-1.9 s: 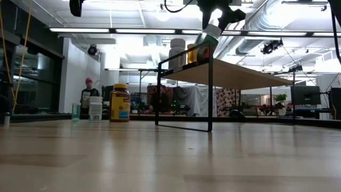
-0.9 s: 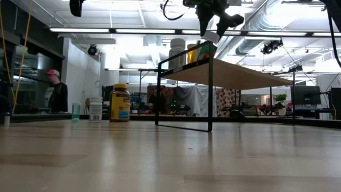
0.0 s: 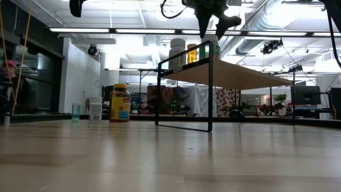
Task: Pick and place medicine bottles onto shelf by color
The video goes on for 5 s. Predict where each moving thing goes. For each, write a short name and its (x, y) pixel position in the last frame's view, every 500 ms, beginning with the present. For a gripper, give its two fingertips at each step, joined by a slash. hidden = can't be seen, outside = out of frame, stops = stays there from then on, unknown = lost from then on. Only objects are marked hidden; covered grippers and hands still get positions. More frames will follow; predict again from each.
green bottle with white cap: (209, 50) (206, 51) (205, 51) (205, 51) (202, 51) (198, 51) stops
robot's left gripper: outside outside outside outside outside outside outside outside outside outside (103, 40)/(111, 37)
robot's right gripper: (204, 38)/(216, 43) (194, 35)/(206, 42) (202, 20)/(211, 25) (241, 26)/(251, 30) (222, 53)/(232, 57) (210, 50)/(220, 55) (215, 45)/(225, 50) (213, 3)/(220, 16) outside/(216, 10) (226, 17)/(227, 18) (229, 19)/(229, 19)

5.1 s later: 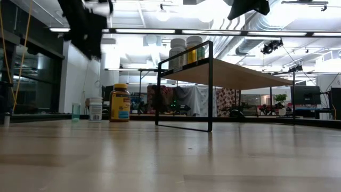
small white medicine bottle: (95, 109) (95, 109) (95, 108) (95, 105) (98, 93) (115, 41) (136, 0) hidden hidden hidden hidden
robot's left gripper: (94, 53)/(102, 52) (92, 81)/(100, 82) (97, 91)/(104, 92) (98, 93)/(103, 94) (99, 79)/(102, 80) (107, 35)/(111, 29) outside outside outside outside outside
robot's right gripper: (229, 19)/(229, 19) (229, 19)/(229, 19) (229, 19)/(229, 19) (229, 19)/(229, 19) (229, 19)/(229, 19) (227, 17)/(227, 17) outside outside outside outside outside

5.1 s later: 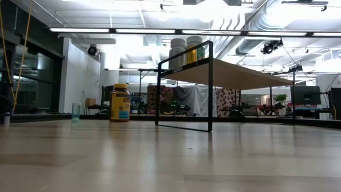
small white medicine bottle: hidden hidden hidden hidden hidden hidden hidden hidden hidden (224, 32) (211, 51)
robot's left gripper: outside outside outside outside outside outside outside outside outside (222, 20)/(230, 14) (212, 38)/(219, 36)

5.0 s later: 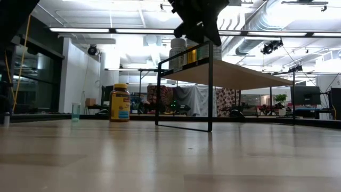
robot's left gripper: (212, 38)/(219, 36) (210, 42)/(218, 40) (210, 42)/(220, 39) (214, 17)/(226, 9) outside outside outside outside outside outside outside
robot's right gripper: outside outside outside outside outside outside outside outside/(254, 10) outside outside outside

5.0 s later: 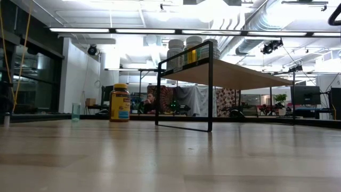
translucent blue pill vial: hidden hidden hidden hidden hidden hidden hidden hidden (247, 28) (240, 47) (239, 52)
robot's right gripper: outside outside outside outside outside outside outside outside (250, 15)/(256, 19) (240, 39)/(246, 42) (238, 44)/(244, 47)

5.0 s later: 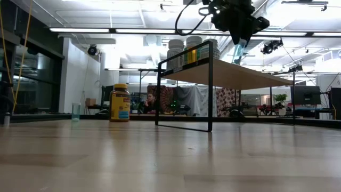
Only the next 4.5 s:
robot's left gripper: outside outside outside outside outside outside outside (76, 43)/(90, 41) (77, 81)/(92, 80) (74, 95)/(89, 95)
robot's right gripper: (238, 44)/(244, 47) (236, 49)/(242, 52) (232, 51)/(240, 54) (232, 46)/(240, 51) (244, 24)/(249, 30) outside/(225, 2) outside outside stops

